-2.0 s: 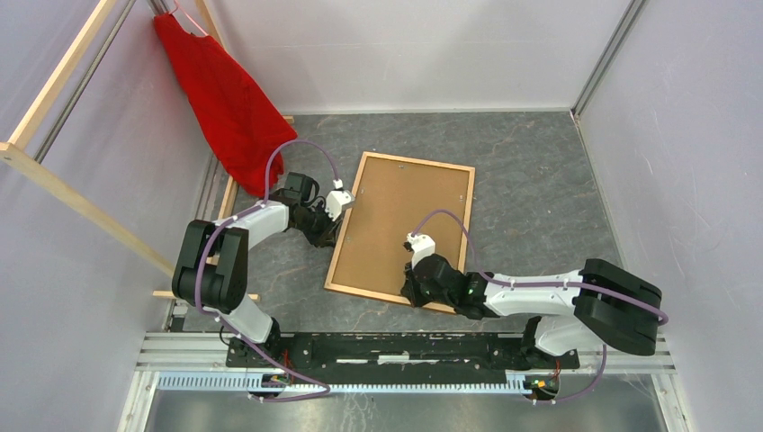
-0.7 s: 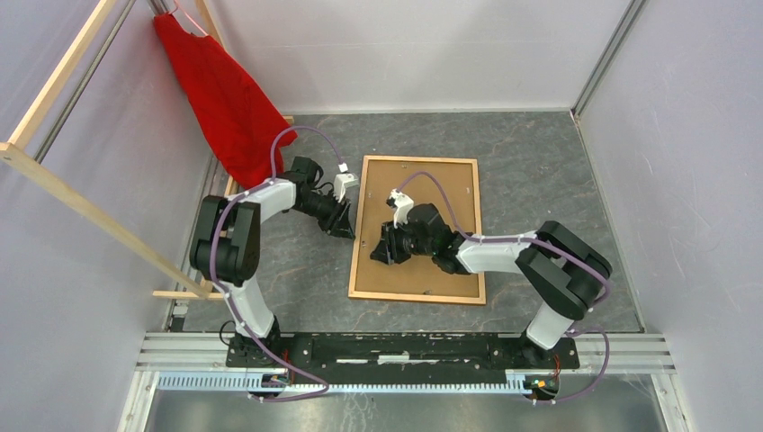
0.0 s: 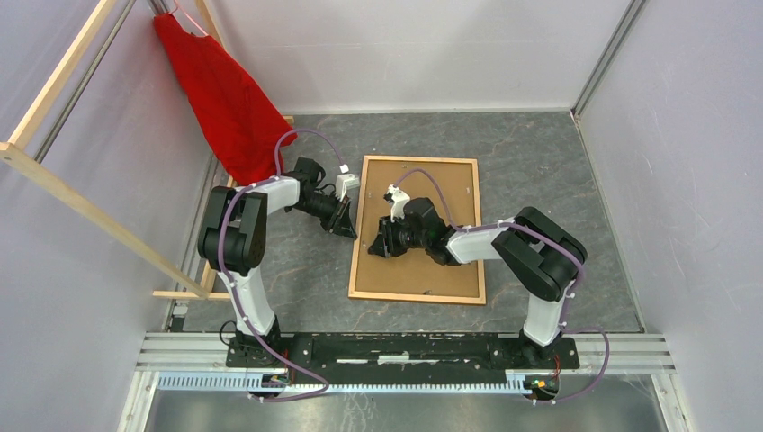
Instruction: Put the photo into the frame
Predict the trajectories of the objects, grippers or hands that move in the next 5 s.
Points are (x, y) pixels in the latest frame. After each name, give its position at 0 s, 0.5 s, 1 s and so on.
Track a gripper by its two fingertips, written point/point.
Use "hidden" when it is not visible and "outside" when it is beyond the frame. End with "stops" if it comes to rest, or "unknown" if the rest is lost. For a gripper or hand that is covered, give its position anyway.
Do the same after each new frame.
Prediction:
robot's right gripper: (369, 251)/(374, 248) (364, 246)/(369, 244) (363, 245)/(367, 243) (361, 245)/(364, 244) (359, 246)/(361, 245) (369, 231)/(374, 229) (370, 244)/(374, 243) (367, 191)/(374, 190) stops

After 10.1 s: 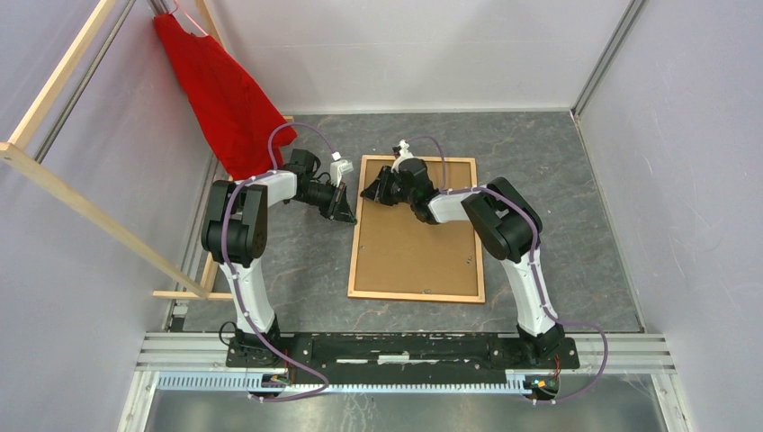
robot's right gripper: (364, 193)/(367, 193) (369, 186)/(376, 188) (366, 194)/(373, 195) (363, 193)/(369, 194) (364, 192)/(368, 193) (360, 192)/(365, 193) (368, 186)/(376, 189) (411, 160)/(423, 164) (401, 167)/(410, 171) (398, 167)/(405, 169) (399, 163)/(404, 165)

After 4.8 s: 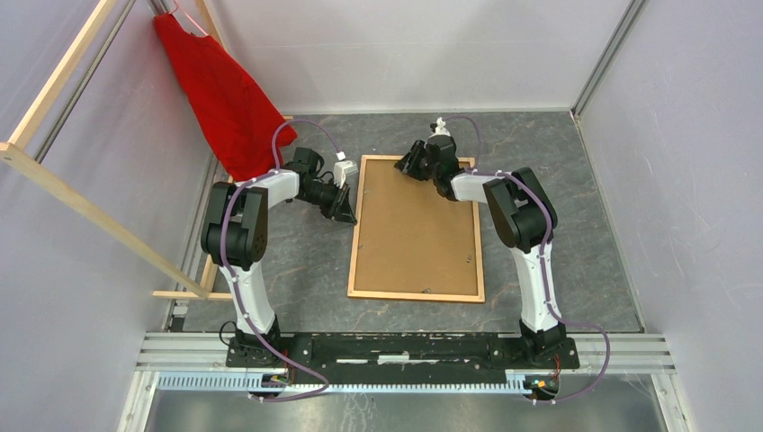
wooden picture frame: (417, 227) (417, 227) (417, 227) (423, 226) (429, 225) (432, 221) (435, 217) (429, 223) (423, 230) stops
robot's left gripper: (355, 221)/(356, 222) (355, 221)/(356, 222) (353, 221)/(353, 222) (353, 239)/(354, 240) (383, 267)/(383, 272) (368, 257)/(369, 267) (368, 244)/(370, 253) (390, 265)/(390, 275) (387, 287)/(385, 306) (331, 208)/(337, 216) (328, 222)/(332, 224)
robot's right gripper: (398, 164)/(404, 167) (400, 161)/(405, 163) (406, 156)/(422, 163) (456, 157)/(479, 170) (377, 148)/(398, 153) (451, 127)/(474, 137) (450, 145)/(472, 157) (403, 139)/(424, 146) (382, 156)/(402, 159) (422, 164)/(443, 170) (357, 225)/(361, 224)

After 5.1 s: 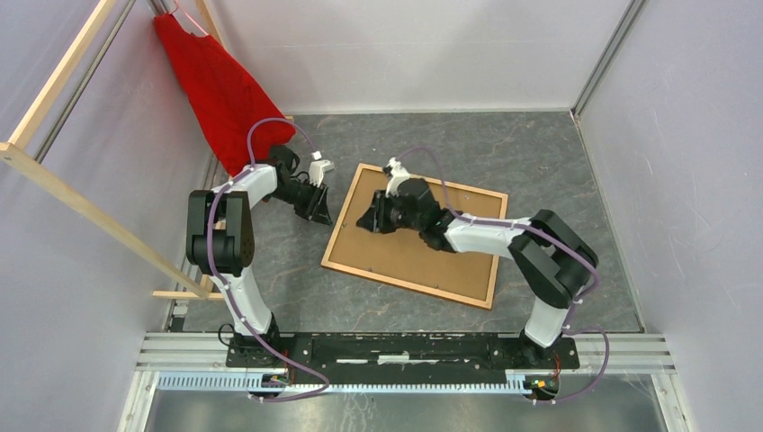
robot's left gripper: (328, 222)/(331, 224) (329, 228)/(332, 229) (329, 230)/(332, 231) (331, 232)/(333, 233) (330, 230)/(335, 232) (345, 196)/(352, 200) (350, 202)/(354, 204) (350, 203)/(354, 205) (350, 203)/(354, 205) (349, 202)/(353, 205) (340, 203)/(350, 210)
robot's right gripper: (360, 221)/(364, 220) (347, 234)/(348, 234) (346, 229)/(346, 229) (345, 225)/(346, 225) (353, 218)/(359, 219) (389, 179)/(402, 182) (385, 176)/(396, 179) (388, 177)/(398, 179) (389, 175)/(397, 177) (388, 174)/(397, 176) (443, 160)/(467, 170)

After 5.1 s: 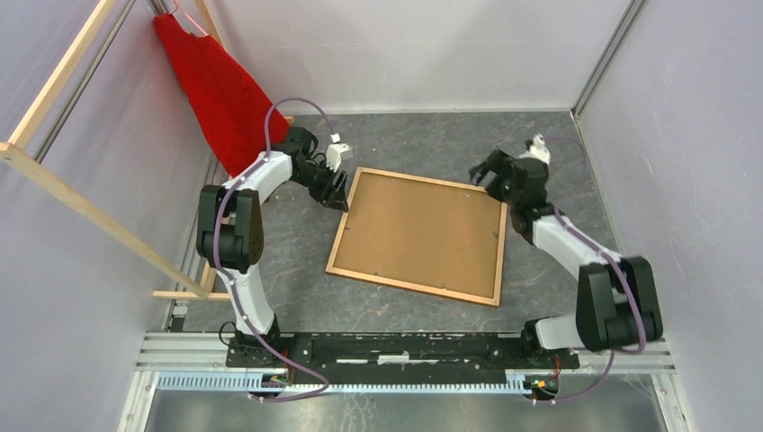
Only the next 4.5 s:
wooden picture frame: (422, 234) (422, 233) (415, 220) (415, 217) (416, 215) (416, 212) stops
robot's left gripper: (339, 202)/(348, 210) (327, 227)/(335, 236) (351, 271)/(354, 285) (365, 268)/(367, 290) (314, 202)/(322, 211) (326, 222)/(334, 231) (338, 239)/(346, 249) (348, 242)/(352, 246) stops
robot's right gripper: (470, 171)/(495, 184) (487, 208)/(510, 224) (431, 145)/(453, 155) (431, 138)/(455, 147) (462, 202)/(488, 211) (454, 214)/(477, 224) (468, 191)/(492, 202) (405, 226)/(417, 229) (358, 232)/(366, 234) (357, 230)/(364, 232)

